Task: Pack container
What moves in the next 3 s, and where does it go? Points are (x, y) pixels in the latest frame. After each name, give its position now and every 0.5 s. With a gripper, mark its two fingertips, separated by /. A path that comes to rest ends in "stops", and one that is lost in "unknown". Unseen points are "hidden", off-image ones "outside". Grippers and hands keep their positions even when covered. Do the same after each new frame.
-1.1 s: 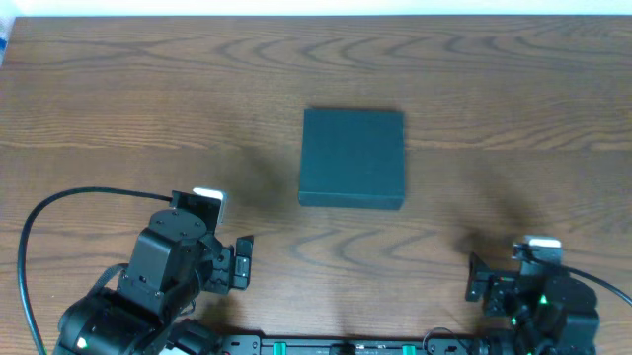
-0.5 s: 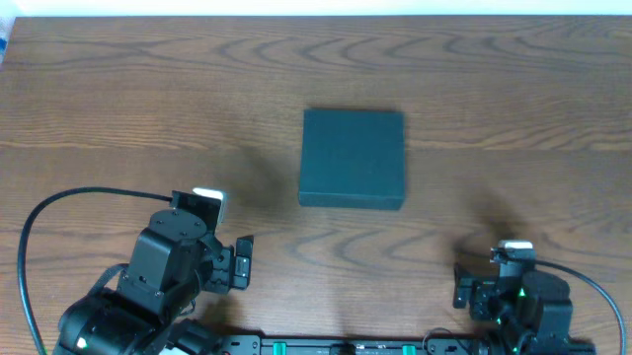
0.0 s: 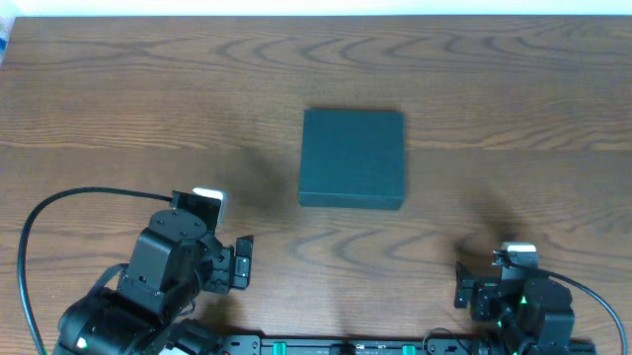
left gripper: (251, 237)/(179, 223) (251, 237)/(179, 223) (241, 229)/(168, 221) (235, 254)/(167, 255) (238, 257)/(170, 259) (237, 261)/(169, 263) (236, 265)/(169, 266)

